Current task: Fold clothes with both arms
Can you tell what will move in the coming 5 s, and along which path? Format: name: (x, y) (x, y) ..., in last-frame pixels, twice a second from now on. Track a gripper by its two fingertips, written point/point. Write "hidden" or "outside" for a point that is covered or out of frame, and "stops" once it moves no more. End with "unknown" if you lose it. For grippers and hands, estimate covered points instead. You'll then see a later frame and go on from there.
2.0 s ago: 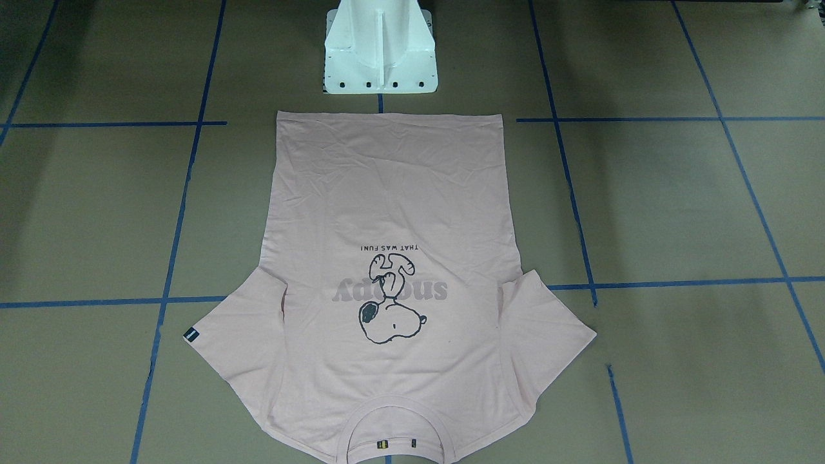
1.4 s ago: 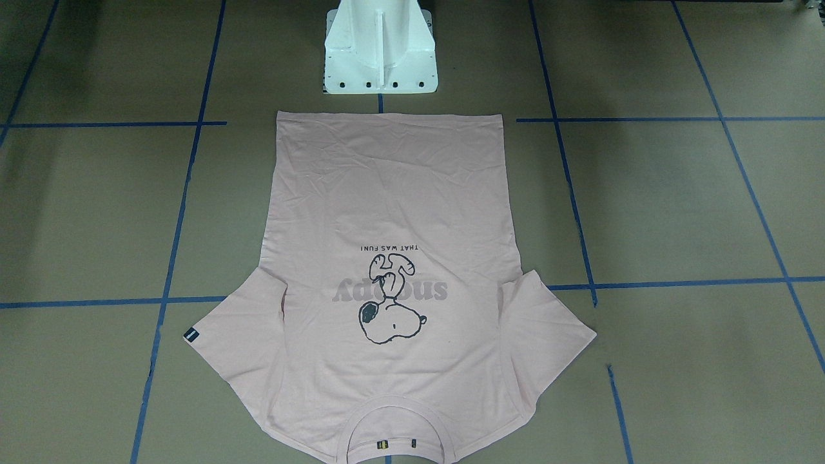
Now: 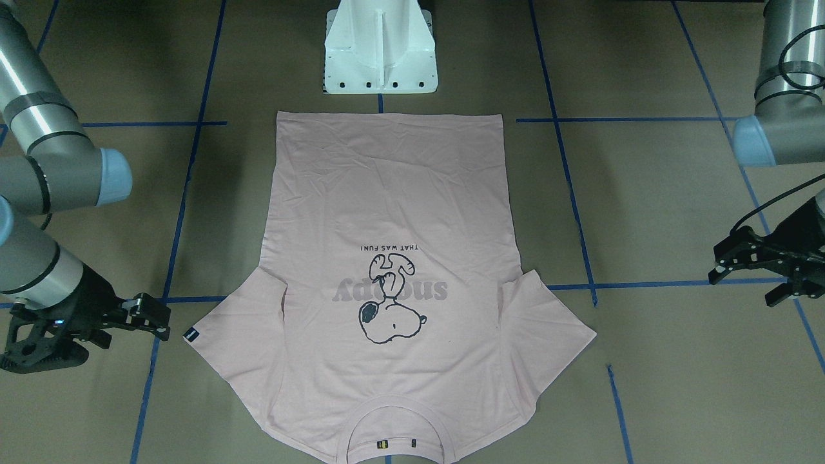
robot's left gripper: (767, 301)/(714, 280) (754, 311)/(700, 292) (754, 313)/(699, 294) (753, 312)/(699, 294) (753, 312)/(699, 294) (754, 311)/(700, 293) (754, 311)/(700, 293) (753, 313)/(699, 294) (717, 317)/(664, 303) (622, 311)/(576, 311) (602, 322)/(561, 327)
robot's right gripper: (165, 336)/(109, 345) (211, 338)/(159, 343) (213, 337)/(165, 342) (206, 340)/(176, 343) (205, 344)/(204, 344) (246, 333)/(245, 333) (309, 340)/(308, 340) (325, 350)/(322, 351) (350, 336)/(305, 348) (318, 322)/(263, 330) (245, 321)/(188, 331)

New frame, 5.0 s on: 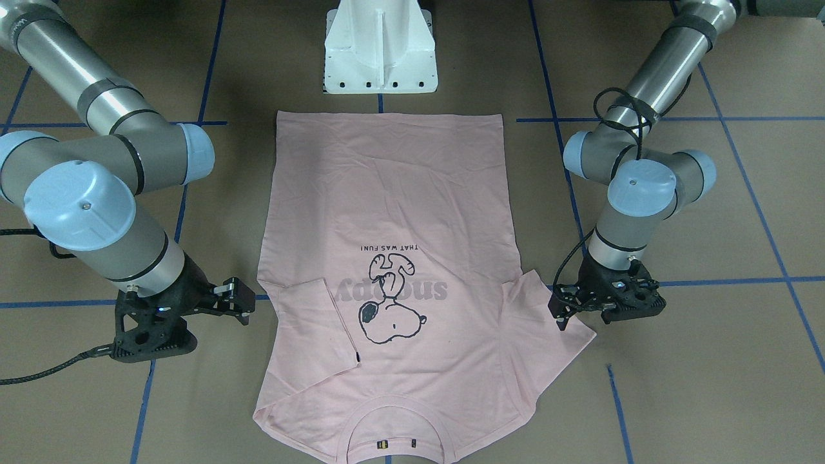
robot's left gripper: (602, 322)/(561, 327) (602, 328)/(566, 333) (598, 331)/(566, 335) (581, 337)/(576, 338) (564, 339)/(563, 339) (496, 349)/(496, 349) (471, 350)/(466, 351) (484, 341)/(437, 348) (495, 287)/(447, 291) (525, 227)/(477, 229) (540, 203)/(493, 204)
robot's right gripper: (244, 321)/(187, 331) (236, 320)/(179, 330) (236, 320)/(178, 330) (233, 320)/(176, 330) (233, 320)/(176, 330) (231, 317)/(174, 328) (232, 316)/(175, 326) (237, 311)/(181, 320) (246, 260)/(195, 263) (261, 183)/(217, 182) (294, 134)/(254, 133)

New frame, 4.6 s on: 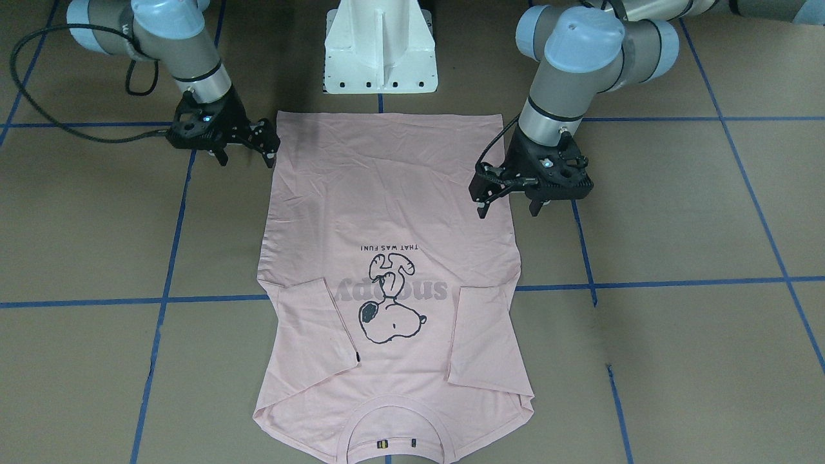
robot's left gripper: (530, 216)/(482, 217) (541, 203)/(493, 204) (540, 202)/(493, 203) (539, 202)/(491, 203) (539, 202)/(492, 203) (539, 203)/(492, 204) (544, 200)/(498, 203) (529, 158)/(490, 164) (512, 129)/(478, 139) (513, 122)/(480, 133) (513, 121)/(481, 131)
robot's right gripper: (271, 167)/(228, 166) (296, 130)/(256, 128) (297, 122)/(258, 119) (298, 121)/(260, 117) (296, 122)/(264, 119) (284, 120)/(281, 120) (284, 118)/(283, 118) (287, 113)/(286, 112) stops

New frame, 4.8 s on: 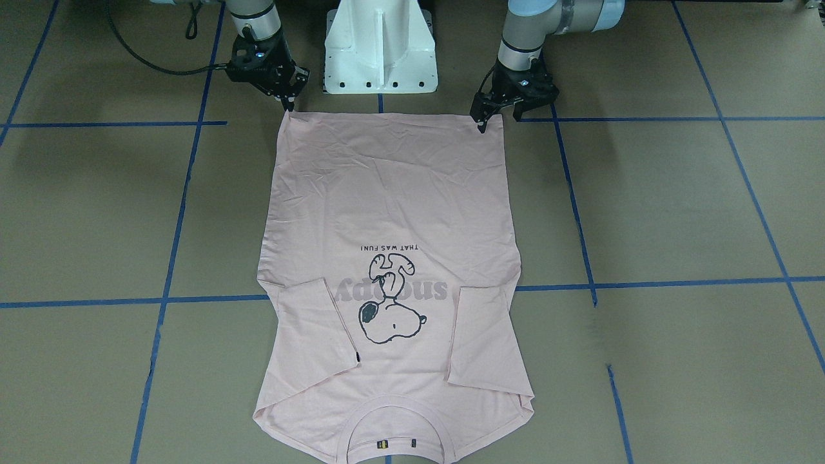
pink Snoopy T-shirt: (392, 289) (392, 289) (392, 289) (392, 289) (392, 289) (392, 277) (391, 246) (391, 214) (391, 227) (393, 248) (395, 258)
robot's left gripper: (514, 122)/(481, 132) (512, 121)/(481, 130) (506, 123)/(485, 130) (501, 124)/(487, 129) (492, 123)/(490, 123) (488, 105)/(487, 105) (478, 59)/(477, 59) (481, 24)/(480, 24) (489, 84)/(488, 84) (524, 161)/(523, 161) (552, 251)/(551, 251)
robot's right gripper: (291, 111)/(290, 111) (291, 111)/(290, 111) (291, 111)/(290, 111) (291, 111)/(290, 111) (291, 110)/(290, 110) (289, 104)/(289, 104) (285, 60)/(284, 60) (267, 36)/(266, 36) (278, 112)/(278, 113) (253, 216)/(252, 216) (255, 304)/(254, 304)

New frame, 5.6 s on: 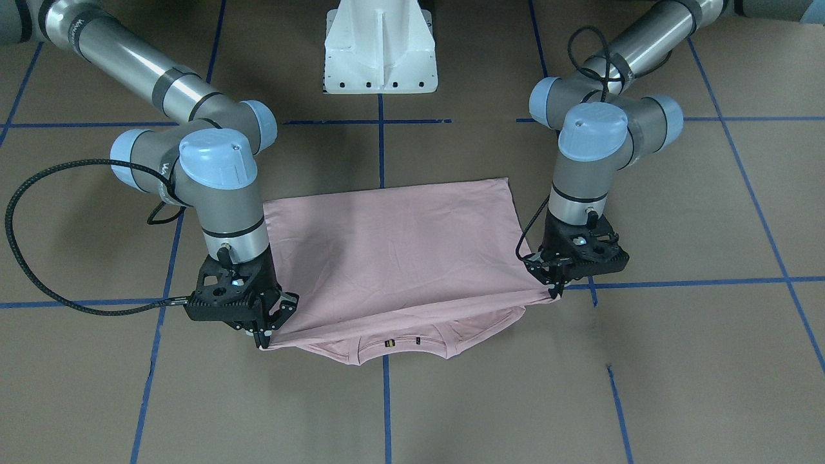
pink Snoopy T-shirt: (397, 269) (397, 271) (397, 272) (397, 272) (397, 272) (397, 272) (395, 271) (392, 269) (380, 255) (353, 223) (326, 190)
robot's left gripper: (553, 300)/(552, 300) (547, 303)/(546, 303) (558, 300)/(526, 304) (562, 292)/(513, 297) (551, 281)/(502, 287) (547, 278)/(499, 283) (546, 277)/(498, 283) (545, 276)/(497, 282) (542, 273)/(494, 278) (537, 270)/(489, 274) (528, 265)/(481, 268)
robot's right gripper: (265, 353)/(264, 353) (269, 356)/(268, 356) (284, 350)/(258, 351) (290, 286)/(242, 290) (284, 226)/(240, 227) (291, 214)/(249, 215) (291, 212)/(258, 212) (275, 211)/(272, 211) (261, 189)/(260, 189) (251, 127)/(251, 128) (263, 88)/(261, 89)

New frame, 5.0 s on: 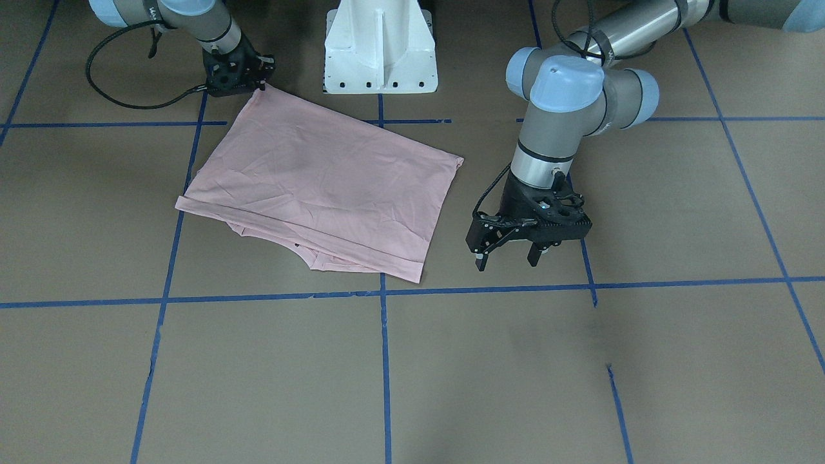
pink Snoopy T-shirt: (325, 188) (325, 188) (325, 188) (325, 188) (324, 189) (324, 189) (324, 190) (343, 213) (362, 235) (376, 254) (377, 261)
robot's left gripper: (527, 264)/(480, 267) (498, 220)/(455, 226) (467, 163)/(434, 176) (469, 154)/(438, 169) (471, 156)/(444, 170) (457, 163)/(455, 164) (463, 174)/(463, 175) (484, 227)/(483, 227) (493, 300)/(492, 300) (461, 342)/(461, 343) (453, 368)/(452, 368)
robot's right gripper: (265, 88)/(260, 88) (272, 97)/(239, 102) (264, 111)/(223, 116) (265, 113)/(224, 118) (265, 113)/(224, 118) (265, 113)/(223, 118) (264, 114)/(223, 119) (262, 117)/(221, 122) stops

